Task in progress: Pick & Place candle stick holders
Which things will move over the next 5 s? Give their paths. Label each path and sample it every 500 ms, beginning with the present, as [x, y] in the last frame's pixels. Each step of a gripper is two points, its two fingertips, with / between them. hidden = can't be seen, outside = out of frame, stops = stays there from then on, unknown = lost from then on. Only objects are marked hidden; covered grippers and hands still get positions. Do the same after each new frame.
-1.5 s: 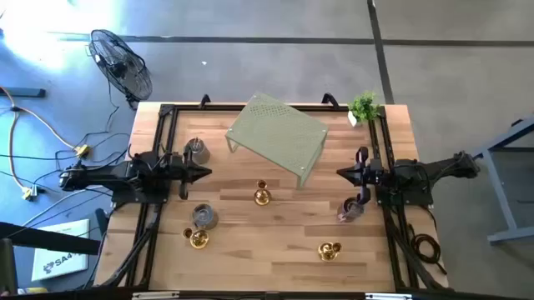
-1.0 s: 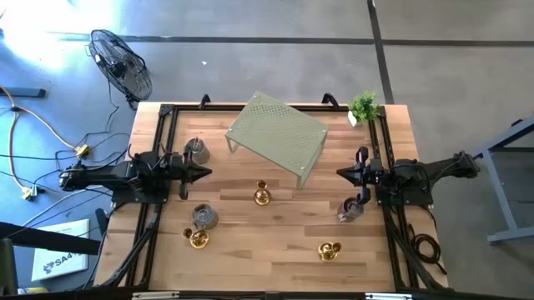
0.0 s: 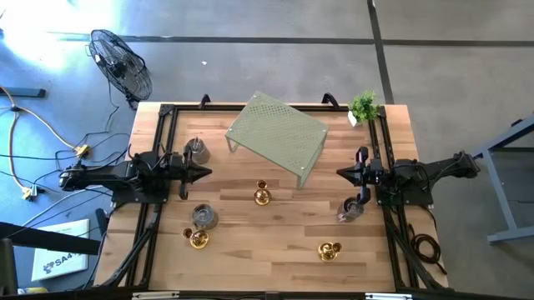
robot's left gripper: [212, 172]/[212, 172] [212, 172]/[212, 172] [211, 168]/[211, 168] [211, 165]/[211, 165] [211, 173]/[211, 173] [211, 169]/[211, 169] [207, 148]/[210, 157] [206, 145]/[210, 157] [206, 145]/[211, 159] [204, 141]/[212, 159] [206, 145]/[210, 164]

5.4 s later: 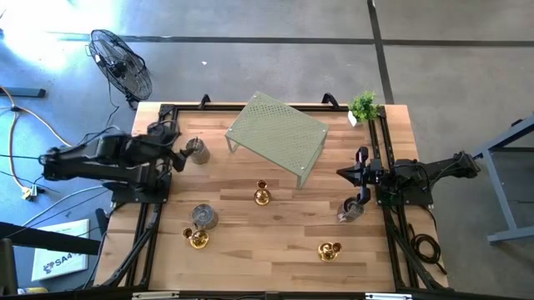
gray glass candle jar: [197, 151] [197, 151] [197, 151] [197, 151] [197, 151] [197, 151] [199, 151] [199, 150] [199, 149] [197, 143] [196, 128]
robot's left gripper: [182, 133]/[195, 148] [178, 141]/[195, 155] [178, 130]/[196, 140] [183, 143]/[199, 153] [188, 141]/[203, 150] [189, 145]/[204, 155] [193, 148]/[207, 157] [193, 149]/[208, 158] [196, 148]/[209, 158] [189, 142]/[203, 153] [189, 123]/[205, 134]

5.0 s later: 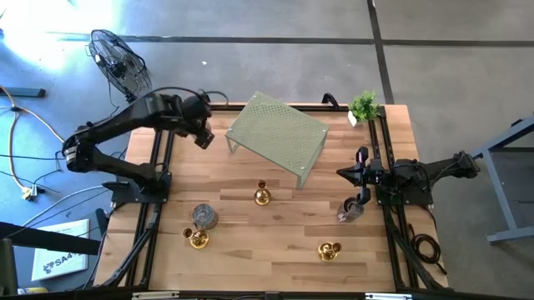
gray glass candle jar: [196, 128] [213, 115] [244, 104] [258, 105] [263, 110] [264, 111] stops
robot's left gripper: [189, 123]/[205, 134] [207, 108]/[223, 121] [243, 98]/[256, 111] [248, 101]/[260, 113] [254, 105]/[267, 117] [255, 105]/[267, 118] [257, 111]/[267, 125] [256, 105]/[267, 120] [253, 104]/[263, 121] [243, 130]/[250, 156] [221, 145]/[231, 173]

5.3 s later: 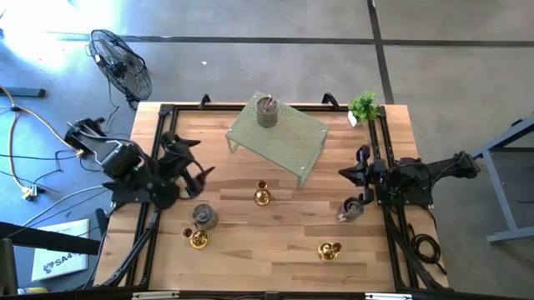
robot's left gripper: [202, 143]/[215, 167] [214, 172]/[212, 198] [213, 172]/[211, 198] [207, 166]/[205, 192] [204, 168]/[202, 191] [204, 170]/[200, 194] stops
robot's right gripper: [339, 172]/[339, 172] [339, 178]/[339, 178] [339, 179]/[338, 175] [345, 181]/[343, 164] [342, 183]/[338, 165] [339, 227]/[332, 208] [335, 254]/[331, 235] [338, 256]/[334, 237] stops

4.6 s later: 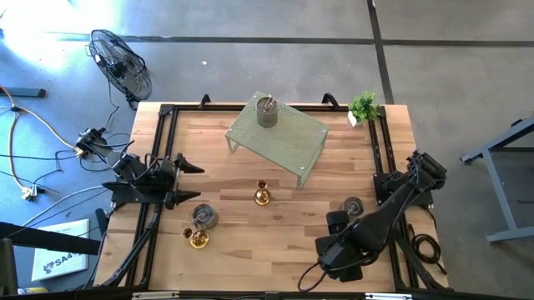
gold candlestick holder: hidden hidden hidden hidden hidden hidden hidden [297, 183] [290, 125] [294, 120] [301, 121]
robot's right gripper: [338, 258]/[334, 240] [337, 257]/[333, 239] [338, 253]/[335, 237] [336, 254]/[333, 238] [336, 252]/[334, 242] [332, 249]/[330, 242] [310, 244]/[307, 237] [286, 183]/[284, 175] [300, 132]/[301, 124] [303, 121]/[306, 114] [305, 116]/[308, 110]

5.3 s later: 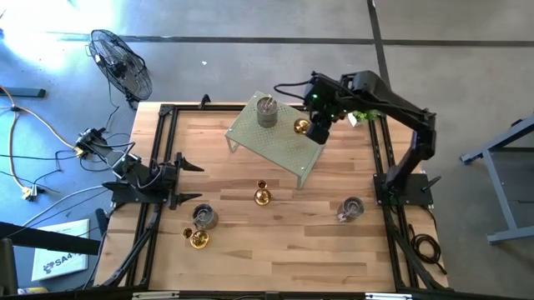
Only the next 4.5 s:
gold candlestick holder: [305, 122] [315, 128] [312, 131] stops
robot's left gripper: [204, 171]/[202, 195] [204, 171]/[202, 194] [204, 171]/[202, 194] [205, 174]/[201, 197] [205, 174]/[201, 197] [205, 179]/[199, 202] [201, 175]/[195, 198] [203, 175]/[200, 199] [198, 184]/[203, 206] [193, 197]/[204, 216]
robot's right gripper: [314, 122]/[317, 117] [323, 128]/[326, 123] [319, 130]/[322, 124] [312, 131]/[322, 117] [315, 135]/[326, 122] [314, 150]/[323, 136] [315, 165]/[322, 147] [314, 165]/[323, 146] [315, 172]/[323, 152] [314, 181]/[322, 161]

